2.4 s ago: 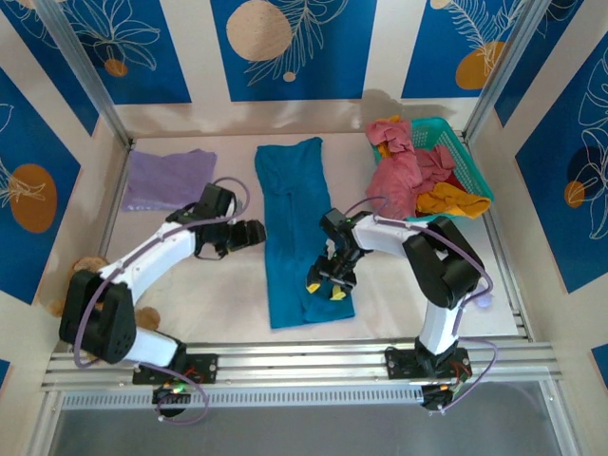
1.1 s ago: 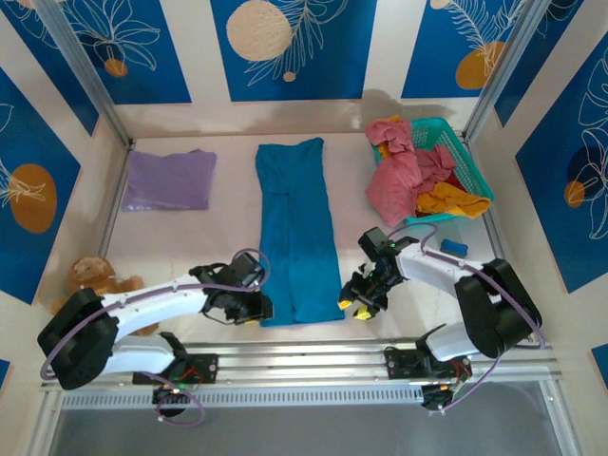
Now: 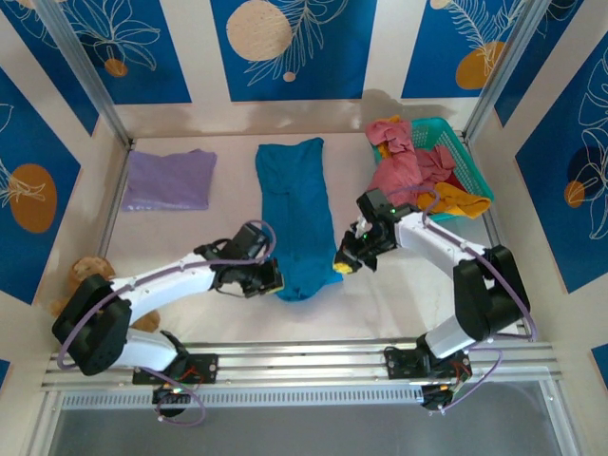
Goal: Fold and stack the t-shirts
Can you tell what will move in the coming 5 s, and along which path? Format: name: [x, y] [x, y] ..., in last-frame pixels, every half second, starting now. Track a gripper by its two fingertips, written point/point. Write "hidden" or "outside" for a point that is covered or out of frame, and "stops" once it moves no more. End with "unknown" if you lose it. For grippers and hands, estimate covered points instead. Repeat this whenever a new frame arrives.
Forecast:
teal t-shirt: [296, 220] [295, 208] [294, 199] [294, 197] [294, 197] [294, 197] [295, 208] [297, 228] [299, 247] stops
robot's left gripper: [280, 286]/[280, 286] [271, 232]/[271, 232] [268, 204]/[268, 204] [259, 199]/[267, 193] [248, 197]/[258, 189] [270, 233]/[281, 226] [270, 251]/[283, 246] [273, 286]/[286, 282] [261, 300]/[275, 296] [255, 308]/[266, 305] [253, 313]/[262, 311]
robot's right gripper: [336, 268]/[336, 268] [330, 222]/[330, 223] [327, 198]/[327, 199] [321, 186]/[329, 192] [318, 189]/[331, 198] [307, 227]/[320, 235] [307, 251]/[321, 258] [314, 287]/[329, 293] [325, 294]/[341, 300] [338, 307]/[350, 312] [339, 305]/[348, 308]

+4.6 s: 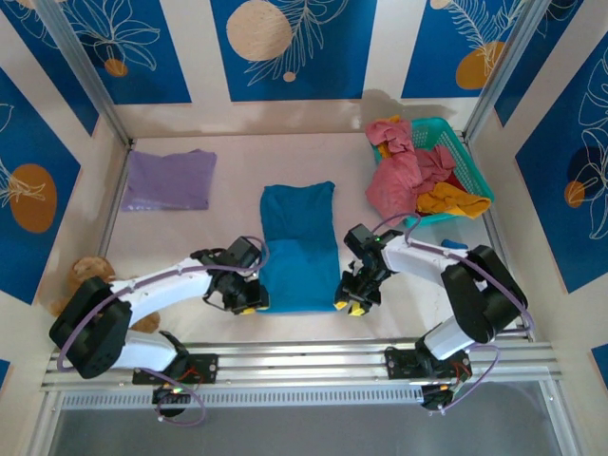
teal t-shirt: [299, 251] [299, 251] [299, 250] [302, 256] [305, 267] [309, 264] [312, 258] [314, 251] [315, 246] [316, 232] [313, 222]
robot's left gripper: [254, 309]/[264, 307] [253, 313]/[262, 311] [260, 311]/[261, 310] [262, 315]/[262, 315] [261, 317]/[261, 317] [270, 291]/[270, 291] [269, 273]/[269, 273] [270, 246]/[270, 246] [269, 226]/[269, 226] [271, 212]/[271, 212] [259, 200]/[267, 195]
robot's right gripper: [339, 308]/[350, 312] [339, 305]/[347, 308] [341, 306]/[341, 306] [343, 308]/[343, 308] [346, 317]/[347, 317] [348, 306]/[349, 306] [356, 279]/[357, 279] [359, 247]/[359, 247] [352, 218]/[353, 218] [346, 196]/[346, 196] [339, 162]/[352, 169]

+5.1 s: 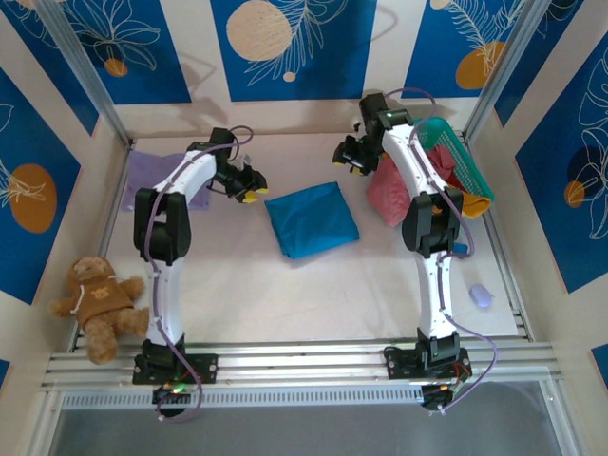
teal t-shirt: [313, 220] [313, 222] [311, 230] [302, 240] [302, 240] [303, 241] [305, 241] [306, 241] [279, 227] [263, 211] [241, 185]
robot's left gripper: [258, 198]/[266, 192] [278, 212]/[289, 206] [277, 231]/[289, 225] [260, 227]/[276, 222] [253, 234]/[272, 230] [255, 242]/[274, 239] [267, 246]/[282, 245] [279, 246]/[279, 246] [253, 215]/[253, 215] [238, 190]/[238, 190] [230, 164]/[230, 164]
robot's right gripper: [336, 165]/[350, 171] [328, 211]/[342, 216] [324, 241]/[338, 247] [315, 217]/[329, 224] [322, 210]/[335, 217] [325, 191]/[339, 197] [339, 197]/[352, 204] [345, 196]/[359, 204] [347, 198]/[367, 210] [345, 197]/[371, 212] [346, 197]/[373, 213]

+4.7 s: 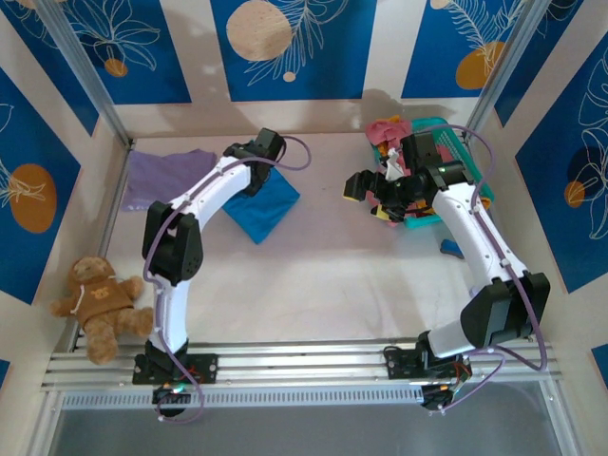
teal t-shirt: [258, 199] [230, 175] [221, 159] [207, 163] [191, 169] [177, 177] [174, 175] [184, 158] [198, 152] [202, 159] [201, 164]
robot's left gripper: [236, 178]/[236, 178] [220, 155]/[221, 155] [202, 137]/[202, 137] [190, 143]/[190, 143] [174, 153]/[174, 153] [146, 167]/[146, 167] [156, 168]/[156, 168] [180, 141]/[180, 141] [185, 138]/[186, 138] [192, 138]/[192, 138] [190, 150]/[191, 150]
robot's right gripper: [346, 196]/[372, 211] [349, 196]/[376, 212] [351, 195]/[378, 211] [351, 194]/[378, 210] [352, 193]/[380, 210] [357, 192]/[384, 209] stops

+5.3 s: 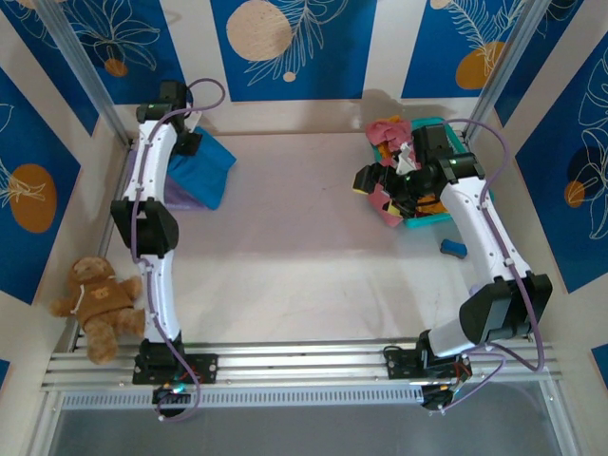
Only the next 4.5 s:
teal t-shirt: [200, 167] [194, 166] [188, 165] [180, 170] [171, 176] stops
robot's left gripper: [184, 150]/[184, 150] [178, 142]/[178, 142] [170, 152]/[170, 152] [153, 157]/[153, 157] [147, 175]/[147, 175] [122, 169]/[140, 174] [119, 158]/[155, 157] [189, 196]/[222, 202] [187, 219]/[219, 225] [178, 216]/[211, 217]
robot's right gripper: [356, 190]/[384, 207] [353, 191]/[381, 207] [353, 188]/[381, 205] [349, 187]/[378, 203] [335, 184]/[364, 199] [334, 186]/[363, 201] [352, 180]/[382, 194] [390, 215]/[423, 219] [394, 218]/[425, 222] [386, 215]/[416, 215]

